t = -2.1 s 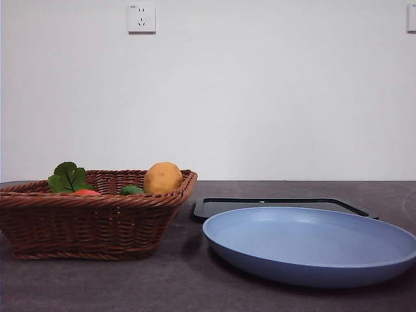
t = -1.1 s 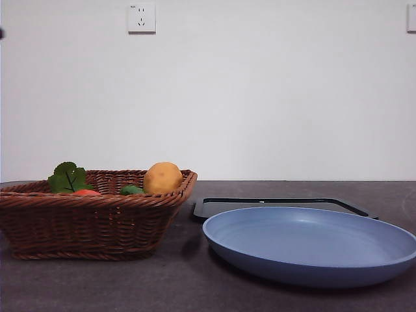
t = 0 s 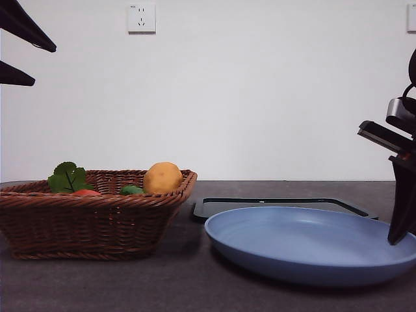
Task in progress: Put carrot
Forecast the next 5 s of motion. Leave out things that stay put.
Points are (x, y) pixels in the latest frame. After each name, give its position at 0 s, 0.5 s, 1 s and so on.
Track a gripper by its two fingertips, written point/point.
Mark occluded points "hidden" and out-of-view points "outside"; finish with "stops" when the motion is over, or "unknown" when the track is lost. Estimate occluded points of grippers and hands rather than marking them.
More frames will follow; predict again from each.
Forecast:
blue plate: (313, 245) (318, 177) (318, 156) (318, 155) (316, 152) (314, 149) (316, 163) (305, 178) (276, 192) (274, 201) (274, 201)
toy carrot with green leaves: (81, 198) (81, 198) (88, 197) (116, 176) (193, 66) (299, 77) (314, 133) (314, 166) (285, 183) (281, 192) (281, 192)
left gripper: (55, 49)/(34, 83) (78, 87)/(37, 122) (107, 168)/(67, 185) (123, 180)/(104, 186) (200, 56)/(189, 77) (303, 85)/(281, 88) (289, 120)/(267, 119) (241, 84)/(216, 85) outside outside (57, 28)/(51, 31)
right gripper: (391, 244)/(401, 254) (398, 178)/(407, 188) (399, 156)/(407, 167) (398, 156)/(407, 166) (395, 153)/(404, 163) (393, 150)/(401, 161) (398, 159)/(406, 168) (380, 171)/(387, 177) (332, 183)/(342, 189) (333, 181)/(353, 191) (352, 93)/(357, 97)

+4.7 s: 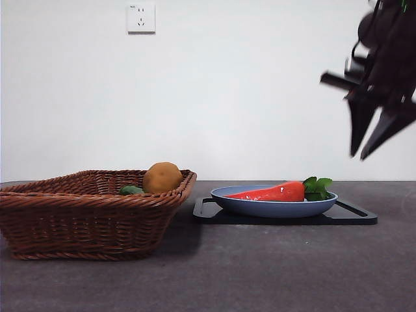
right gripper: (352, 156)/(361, 159) (353, 67)/(356, 71) (385, 52)/(388, 57) (396, 47)/(399, 53) (396, 47)/(399, 53) (396, 47)/(399, 53) (396, 47)/(399, 53) (397, 47)/(400, 53) outside outside outside

